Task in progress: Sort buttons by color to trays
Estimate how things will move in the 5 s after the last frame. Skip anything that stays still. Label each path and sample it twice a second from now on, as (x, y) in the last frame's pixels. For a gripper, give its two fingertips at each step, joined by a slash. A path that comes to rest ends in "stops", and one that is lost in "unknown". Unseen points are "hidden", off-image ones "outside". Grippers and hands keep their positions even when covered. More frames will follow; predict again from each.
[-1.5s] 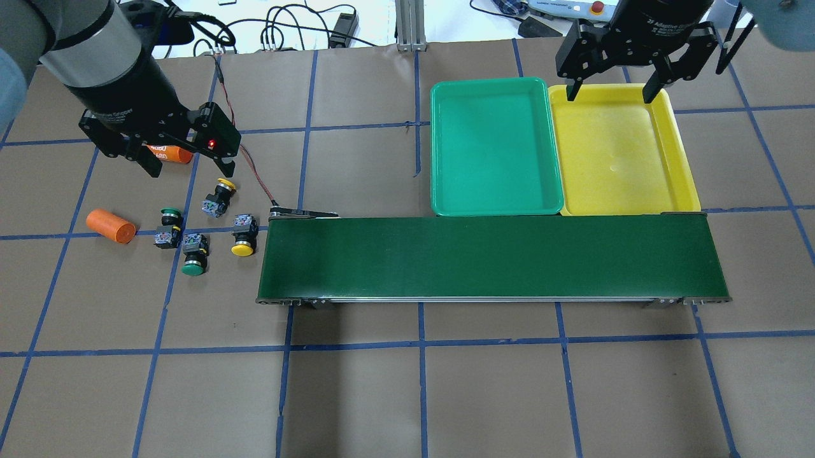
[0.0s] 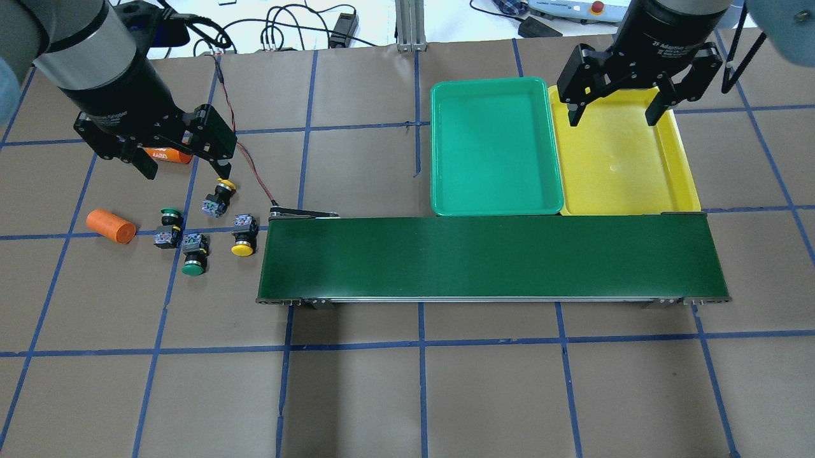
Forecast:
robot's left gripper: (158, 174)/(225, 174) (158, 175)/(225, 174) (160, 175)/(227, 174) (158, 174)/(225, 174) (151, 175)/(217, 174) (95, 178)/(154, 177) (69, 195)/(118, 200) (80, 202)/(119, 215) (80, 208)/(115, 224) (88, 211)/(121, 227) (94, 215)/(126, 231)

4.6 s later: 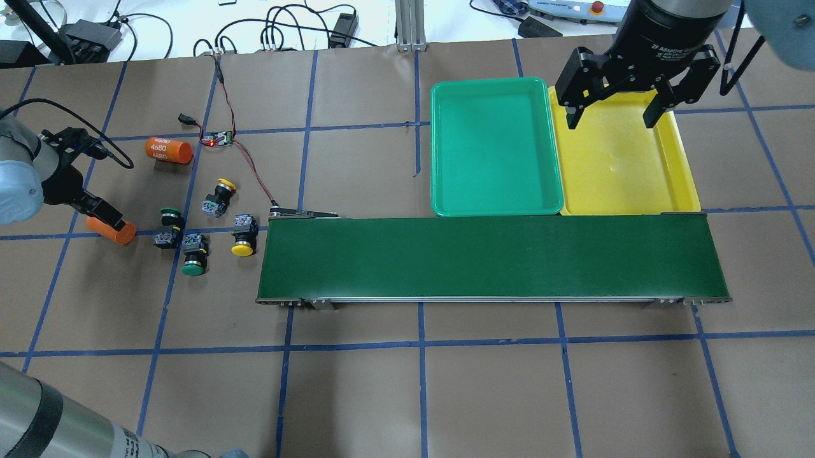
plain orange cylinder: (111, 226) (111, 226) (111, 226) (111, 226) (111, 226) (111, 226) (104, 217) (109, 200) (186, 196) (236, 214) (269, 240)
robot's left gripper: (89, 212)/(122, 228) (94, 216)/(126, 231) (90, 210)/(122, 226) (90, 209)/(123, 224) (94, 212)/(126, 228) (97, 215)/(128, 230) (99, 216)/(127, 229) (92, 192)/(127, 202) (165, 183)/(208, 185) (236, 216)/(280, 215) (255, 239)/(298, 239)

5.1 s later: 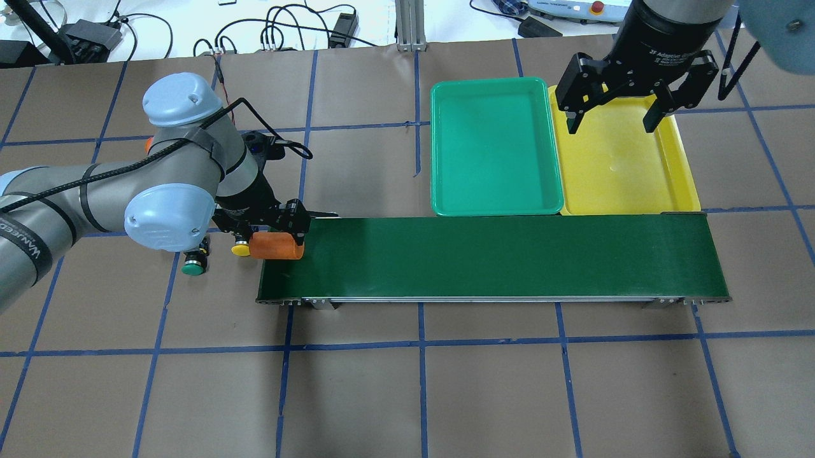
plain orange cylinder: (276, 246) (281, 247) (287, 249) (295, 249) (306, 249) (318, 249) (329, 249) (340, 249) (350, 249) (361, 249) (372, 249)
robot's left gripper: (257, 242)/(300, 242) (259, 242)/(302, 243) (263, 243)/(306, 244) (264, 240)/(311, 241) (224, 193)/(274, 193) (143, 161)/(190, 162) (132, 139)/(173, 144) (135, 132)/(173, 139) (143, 137)/(179, 144) stops

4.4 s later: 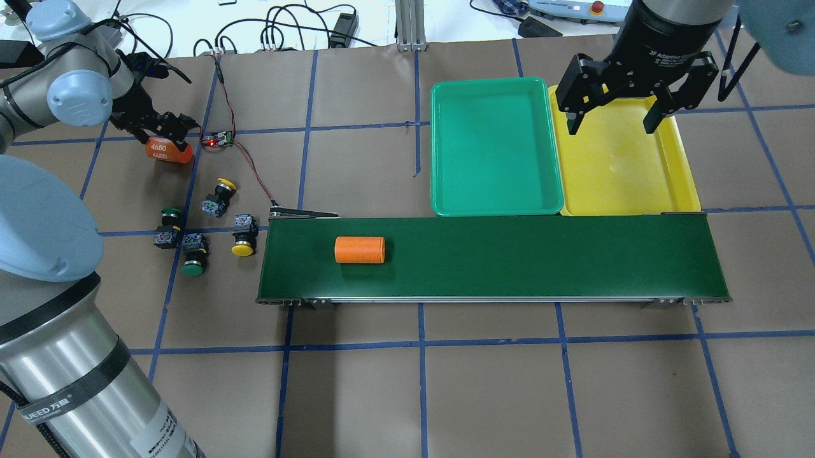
plain orange cylinder: (359, 249) (370, 249) (382, 249) (393, 249) (405, 249) (417, 249) (429, 249) (440, 249) (452, 249) (464, 249) (476, 249)
orange cylinder marked 4680: (169, 150) (169, 150) (169, 150) (169, 150) (169, 148) (170, 146) (217, 185) (261, 221) (272, 227) (283, 234) (295, 240)
robot's left gripper: (148, 142)/(183, 149) (147, 140)/(182, 147) (148, 141)/(183, 147) (152, 145)/(185, 151) (147, 141)/(180, 146) (152, 144)/(190, 140) (203, 185)/(245, 180) (240, 220)/(282, 217) (256, 230)/(298, 230) (261, 232)/(303, 233) (266, 234)/(312, 235)

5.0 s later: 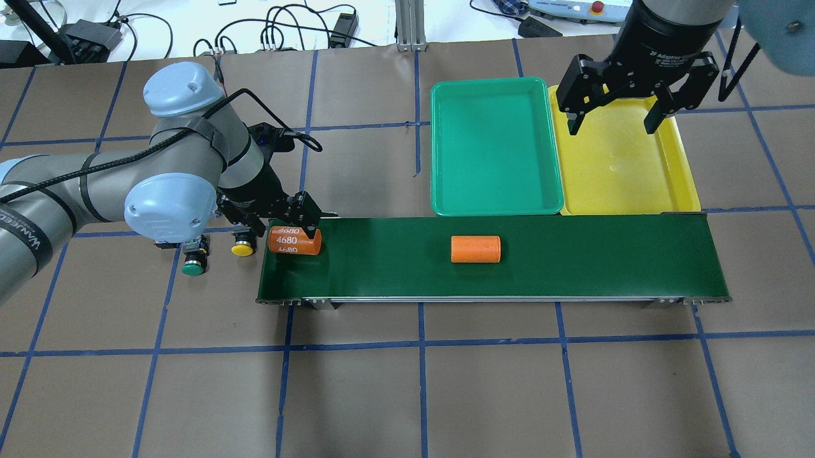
plain orange cylinder: (475, 249) (487, 249) (500, 248) (511, 248) (524, 248) (535, 248) (546, 248) (558, 248) (570, 248) (583, 248) (594, 248)
orange cylinder marked 4680: (294, 240) (306, 240) (318, 240) (329, 240) (340, 240) (352, 240) (363, 240) (374, 240) (385, 240) (397, 240) (407, 240)
green push button: (168, 228) (168, 228) (168, 228) (168, 228) (168, 228) (168, 228) (163, 226) (188, 217) (235, 217) (273, 240) (278, 243)
robot's left gripper: (266, 234)/(312, 235) (242, 208)/(291, 208) (161, 182)/(209, 177) (125, 192)/(168, 190) (144, 209)/(184, 206) (153, 222)/(190, 219) (162, 228)/(178, 227) (168, 203)/(186, 202) (237, 212)/(257, 211) (269, 239)/(289, 239) (273, 233)/(292, 233)

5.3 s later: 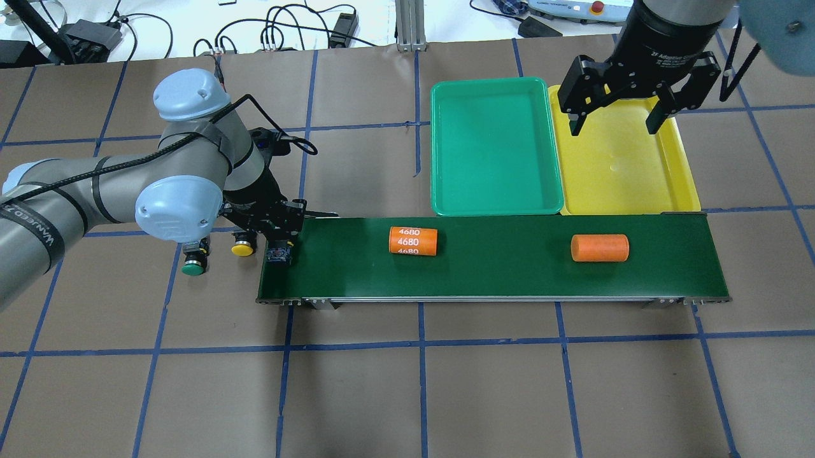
plain orange cylinder: (600, 248) (612, 248) (624, 248) (635, 247) (647, 247) (659, 247) (670, 247) (683, 247) (694, 247) (706, 246) (718, 246)
orange cylinder marked 4680: (413, 240) (424, 240) (436, 240) (448, 240) (459, 240) (470, 240) (480, 240) (492, 240) (503, 240) (515, 240) (526, 242)
green push button: (280, 244) (293, 246) (305, 248) (317, 248) (327, 248) (338, 248) (348, 248) (359, 248) (370, 248) (382, 248) (392, 248)
yellow push button: hidden hidden (219, 197) (219, 197) (219, 197) (219, 197) (218, 196) (208, 186) (211, 186) (265, 232) (279, 254)
robot's left gripper: (275, 240)/(295, 240) (257, 231)/(303, 231) (204, 188)/(252, 188) (175, 183)/(216, 188) (179, 189)/(217, 196) (187, 200)/(223, 206) (197, 206)/(223, 210) (198, 200)/(214, 202) (202, 200)/(222, 199) (256, 244)/(277, 241) (269, 267)/(290, 264)
robot's right gripper: (576, 130)/(646, 129) (576, 130)/(646, 129) (578, 129)/(650, 128) (578, 131)/(649, 131) (583, 136)/(656, 133) (582, 143)/(655, 143) stops

